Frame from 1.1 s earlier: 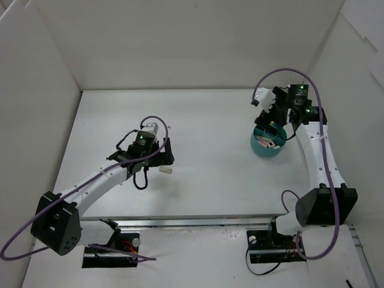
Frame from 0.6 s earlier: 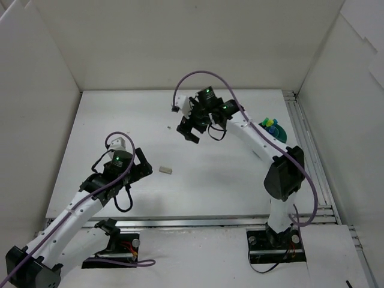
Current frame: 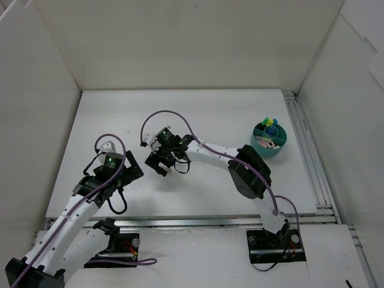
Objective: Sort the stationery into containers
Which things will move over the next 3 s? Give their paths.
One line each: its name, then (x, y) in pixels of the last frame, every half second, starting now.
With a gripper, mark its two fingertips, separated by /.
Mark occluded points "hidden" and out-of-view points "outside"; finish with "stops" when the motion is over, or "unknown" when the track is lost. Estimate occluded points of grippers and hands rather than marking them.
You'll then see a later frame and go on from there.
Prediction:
robot's left gripper: (121, 179)/(140, 169) (117, 179)/(136, 169) (121, 173)/(141, 165) (126, 163)/(146, 157) (129, 162)/(148, 156) (129, 161)/(149, 156) (122, 164)/(142, 159)
robot's right gripper: (158, 172)/(167, 158) (164, 167)/(165, 166) (237, 110)/(239, 110) (285, 126)/(287, 127) (279, 130)/(286, 132) (277, 121)/(296, 127) (289, 138)/(308, 152)

